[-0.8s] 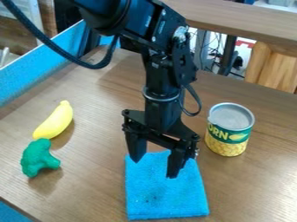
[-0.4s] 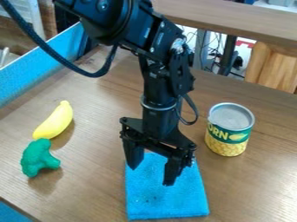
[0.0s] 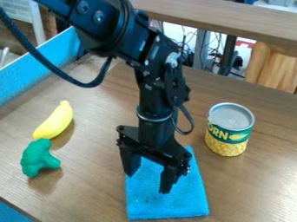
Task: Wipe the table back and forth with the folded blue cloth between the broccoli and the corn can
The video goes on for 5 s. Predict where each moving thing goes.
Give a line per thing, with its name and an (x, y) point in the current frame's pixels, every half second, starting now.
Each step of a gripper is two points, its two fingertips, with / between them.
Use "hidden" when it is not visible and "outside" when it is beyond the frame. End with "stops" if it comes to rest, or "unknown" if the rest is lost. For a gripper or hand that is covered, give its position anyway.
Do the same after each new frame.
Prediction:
folded blue cloth: (164, 184) (159, 174) (155, 165) (150, 155) (149, 135) (150, 117) (151, 125) (152, 154) (152, 180) (152, 185) (151, 152)
black robot gripper: (130, 176)/(164, 193) (127, 171)/(160, 186) (124, 166)/(156, 179) (122, 161)/(152, 173) (123, 142)/(152, 152) (126, 123)/(153, 131) (126, 133)/(154, 142) (123, 162)/(153, 174) (120, 188)/(151, 203) (119, 194)/(152, 210) (123, 160)/(154, 171)

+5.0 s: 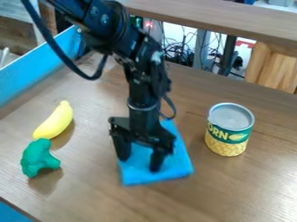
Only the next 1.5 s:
folded blue cloth: (151, 152) (146, 130) (155, 114) (151, 108)
black robot gripper: (123, 160)/(154, 171) (121, 138)/(150, 146) (132, 121)/(160, 127) (127, 112)/(155, 117)

